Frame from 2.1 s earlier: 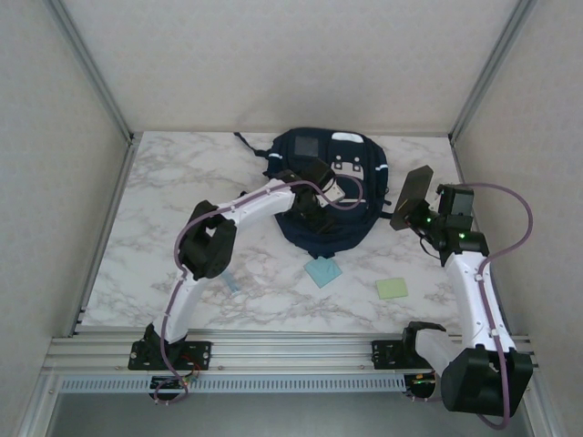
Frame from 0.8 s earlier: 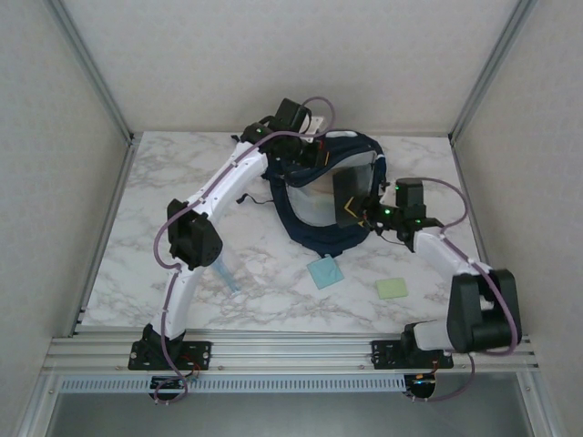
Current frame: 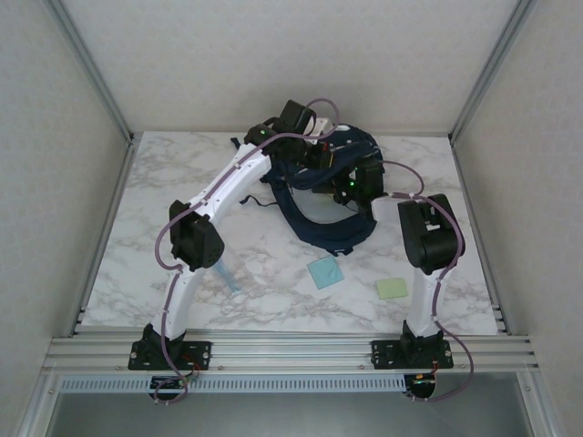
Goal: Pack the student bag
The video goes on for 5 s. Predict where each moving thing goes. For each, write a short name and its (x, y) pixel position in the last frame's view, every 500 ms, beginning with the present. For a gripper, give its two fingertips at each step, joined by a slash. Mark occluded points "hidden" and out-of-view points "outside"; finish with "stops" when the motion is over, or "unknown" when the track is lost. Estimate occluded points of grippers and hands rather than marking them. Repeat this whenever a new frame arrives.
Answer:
left gripper: (330, 166)/(332, 157) (324, 185)/(326, 173) (318, 204)/(320, 189) (262, 232)/(282, 211) (192, 262)/(237, 235) (200, 263)/(230, 242) (208, 254)/(226, 242) (207, 252)/(233, 236) (201, 259)/(242, 233) (207, 253)/(242, 235) (212, 250)/(242, 234)
right gripper: (328, 191)/(331, 182) (346, 202)/(351, 190) (364, 214)/(370, 198) (364, 215)/(372, 199) (360, 215)/(369, 198) (357, 213)/(367, 196) (329, 220)/(337, 202) (303, 228)/(308, 208) (290, 232)/(293, 213) (293, 231)/(297, 212) (283, 241)/(282, 220)

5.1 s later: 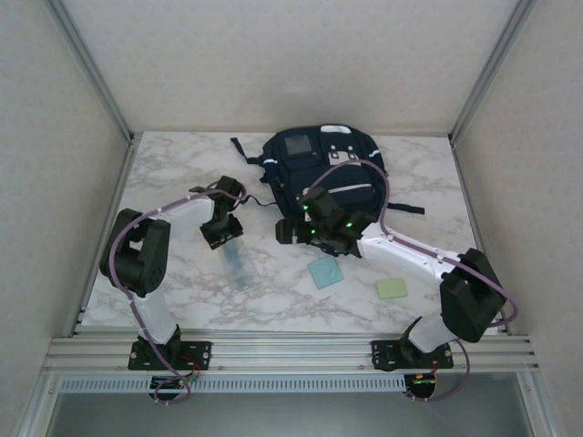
clear pouch with blue pens: (237, 262) (238, 260) (240, 260) (240, 259) (241, 259) (243, 259) (247, 256) (252, 254) (283, 240) (357, 210) (396, 208)
left gripper: (212, 249)/(242, 234) (217, 247)/(242, 232) (197, 245)/(232, 216) (178, 249)/(216, 210) (183, 249)/(215, 215) (187, 249)/(214, 218) (189, 247)/(214, 214) (191, 245)/(215, 210) (221, 235)/(240, 204) (293, 214)/(301, 193) (324, 211)/(331, 199)
right gripper: (280, 243)/(278, 222) (252, 270)/(249, 249) (244, 269)/(240, 250) (243, 269)/(239, 248) (238, 269)/(232, 249) (234, 269)/(227, 250) (238, 268)/(230, 248) (242, 266)/(234, 247) (272, 253)/(267, 233) (341, 223)/(343, 203) (380, 220)/(386, 204)

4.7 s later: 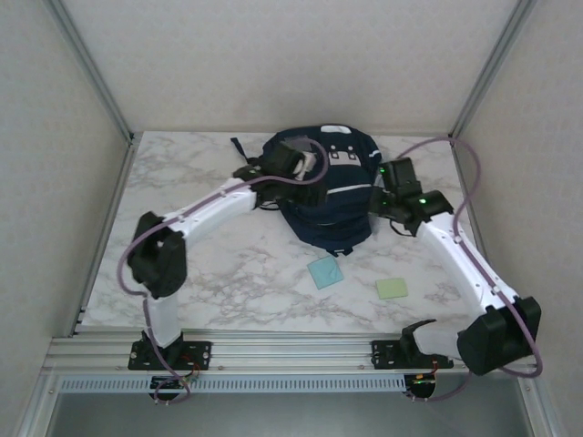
clear pouch with blue pens: (386, 198) (403, 215) (399, 213) (362, 198) (341, 187) hidden hidden hidden hidden hidden hidden
left gripper: (322, 205)/(326, 189) (326, 215)/(334, 206) (328, 209)/(337, 202) (322, 180)/(328, 172) (321, 180)/(328, 171) (322, 178)/(329, 169) (298, 186)/(303, 175) (274, 194)/(278, 181) (275, 201)/(278, 187) (281, 212)/(288, 201) (283, 216)/(290, 205)
right gripper: (369, 211)/(373, 190) (388, 226)/(394, 214) (387, 225)/(394, 217) (361, 206)/(366, 198) (333, 196)/(337, 188) (336, 198)/(339, 184) (344, 205)/(350, 190) (353, 211)/(362, 196) stops

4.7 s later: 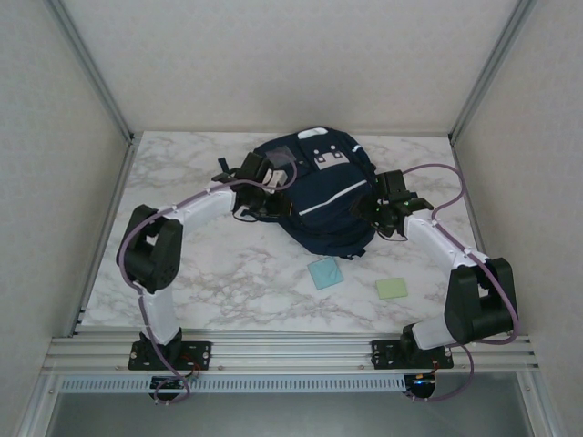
left gripper: (284, 217)/(291, 207) (282, 215)/(290, 204) (279, 216)/(289, 205) (272, 220)/(288, 211) (279, 227)/(292, 217) (300, 241)/(309, 230) (321, 242)/(335, 238) (316, 237)/(334, 230) (284, 217)/(299, 205) (285, 214)/(302, 199) (285, 219)/(305, 202)
right gripper: (353, 213)/(363, 198) (351, 214)/(361, 198) (351, 214)/(361, 199) (353, 215)/(362, 200) (356, 220)/(362, 208) (353, 222)/(358, 212) (352, 222)/(357, 211) (344, 223)/(347, 209) (328, 231)/(328, 216) (326, 239)/(327, 226) (328, 242)/(328, 229)

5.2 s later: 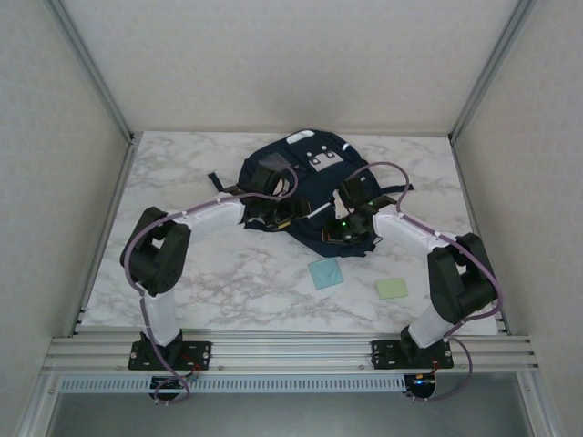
navy blue backpack: (313, 191) (313, 191) (309, 193) (295, 190) (281, 188) (279, 188) (277, 189) (275, 190) stops
teal square wallet: (325, 273) (325, 273) (325, 273) (318, 276) (311, 280) stops
left gripper: (288, 224)/(310, 208) (293, 221)/(302, 213) (281, 216)/(286, 207) (265, 220)/(278, 205) (249, 224)/(271, 204) (253, 225)/(267, 210) (253, 221)/(263, 210) (250, 218)/(260, 208) (246, 220)/(259, 207) (242, 221)/(257, 207) (239, 231)/(251, 220)
right gripper: (323, 241)/(323, 229) (332, 238)/(332, 229) (352, 228)/(353, 217) (312, 225)/(312, 214) (272, 223)/(271, 212) (292, 230)/(291, 219) (313, 218)/(312, 207) (315, 208)/(314, 195) (304, 206)/(302, 191) (292, 205)/(291, 188) (287, 216)/(278, 201)

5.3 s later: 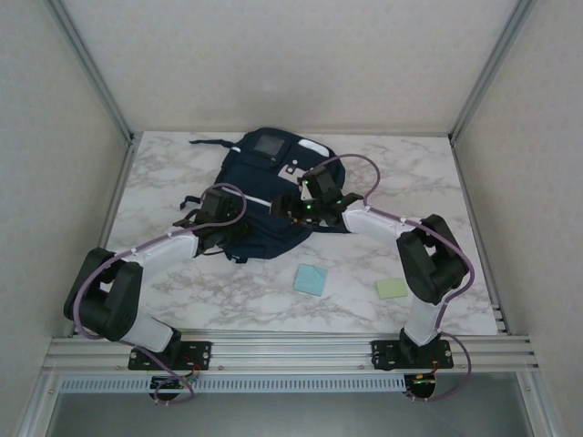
navy blue backpack: (274, 192) (274, 192) (274, 192) (273, 192) (269, 190) (266, 188) (265, 188) (265, 192) (271, 198) (278, 202) (283, 204)
left gripper: (238, 237)/(248, 228) (238, 236)/(248, 228) (237, 236)/(247, 226) (247, 231)/(256, 218) (272, 242)/(281, 229) (281, 234)/(286, 223) (276, 230)/(281, 219) (264, 235)/(268, 222) (274, 239)/(279, 226) (297, 239)/(303, 228) (317, 239)/(323, 229)
right gripper: (283, 222)/(271, 208) (286, 231)/(265, 216) (287, 229)/(267, 214) (298, 217)/(288, 207) (292, 216)/(286, 207) (287, 209)/(281, 199) (287, 209)/(280, 199) (292, 210)/(285, 201) (307, 202)/(301, 194) (323, 208)/(317, 198) (337, 225)/(328, 213)

